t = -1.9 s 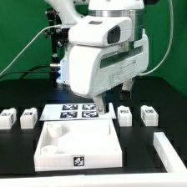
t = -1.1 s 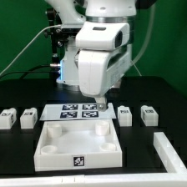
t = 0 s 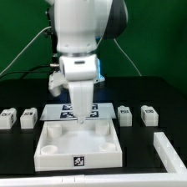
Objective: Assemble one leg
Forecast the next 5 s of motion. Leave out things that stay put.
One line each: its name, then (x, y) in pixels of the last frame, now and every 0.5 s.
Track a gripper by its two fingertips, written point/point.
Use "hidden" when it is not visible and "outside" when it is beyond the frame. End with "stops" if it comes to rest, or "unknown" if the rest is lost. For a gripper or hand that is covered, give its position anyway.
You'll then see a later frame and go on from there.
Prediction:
white square tabletop: (78, 144) (78, 144) (80, 142) (80, 143) (85, 145) (107, 152) (122, 156) stops
gripper: (83, 120)/(81, 109) (80, 132)/(79, 120) (80, 127)/(79, 125) (79, 127)/(79, 126) (79, 128)/(79, 127) (103, 134)/(102, 132) (117, 140)/(117, 139) (118, 143)/(116, 137) (119, 147)/(114, 133) (118, 147)/(114, 133) (126, 126)/(130, 115)

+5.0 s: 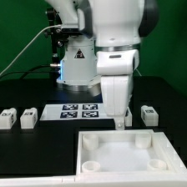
white table leg with tags: (150, 116) (150, 116) (150, 116) (150, 116) (150, 116) (150, 116) (150, 116) (150, 116) (150, 115) (150, 115) (154, 103)
gripper: (126, 126)/(130, 115) (138, 119)/(159, 111) (142, 115)/(169, 110) (140, 112)/(166, 108) (140, 107)/(166, 105) (142, 110)/(167, 108) (141, 116)/(166, 114) (142, 118)/(161, 116) (147, 117)/(157, 117) (147, 117)/(157, 116) (151, 101)/(163, 100)

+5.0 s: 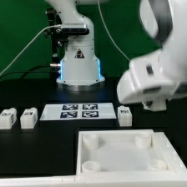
white table leg with tags: (154, 103) (159, 86) (162, 92) (160, 89) (167, 88) (159, 110) (158, 115) (157, 131) (157, 140) (159, 144) (158, 145)
gripper: (151, 101)/(163, 100) (154, 82)/(167, 80) (156, 86)/(169, 84) (153, 82)/(168, 79) (159, 81)/(175, 78) (154, 100)/(171, 97) (149, 106)/(166, 103) (147, 126)/(164, 122) (148, 134)/(165, 131) (150, 138)/(166, 135) (151, 138)/(167, 135)

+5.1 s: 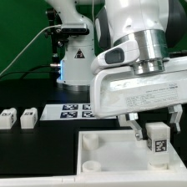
gripper: (148, 139)/(170, 135) (141, 140)/(177, 133) (141, 140)/(177, 133) (141, 133)/(177, 125) (145, 133)/(182, 124) (149, 142)/(180, 134) (153, 140)/(172, 136) (151, 140)/(169, 142) (153, 138)/(165, 145) (155, 139)/(161, 146) (147, 137)/(181, 143)

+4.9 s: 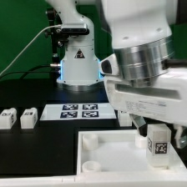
gripper: (148, 136)/(177, 144) (143, 141)/(183, 139) (149, 143)/(182, 139) (150, 142)/(168, 144) (158, 140)/(165, 147) (161, 140)/(166, 148) (149, 139)/(183, 147) (147, 144)/outside (152, 144)/(172, 143) (148, 144)/(165, 147) (154, 141)/(162, 148)

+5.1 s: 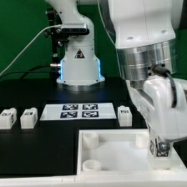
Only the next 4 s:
white square tabletop: (124, 155) (123, 156) (123, 156) (123, 156) (123, 156) (123, 156) (123, 156) (120, 156) (120, 156)
white table leg with tags: (160, 148) (159, 149) (159, 149) (159, 149) (157, 149) (158, 149) (159, 150) (155, 149) (154, 149)
gripper: (158, 140)/(164, 148) (161, 138)/(170, 150) (152, 140)/(185, 147) (137, 146)/(178, 145) (150, 145)/(172, 145) (152, 143)/(165, 148) (159, 142)/(160, 150) (158, 141)/(155, 150) (160, 132)/(161, 149)

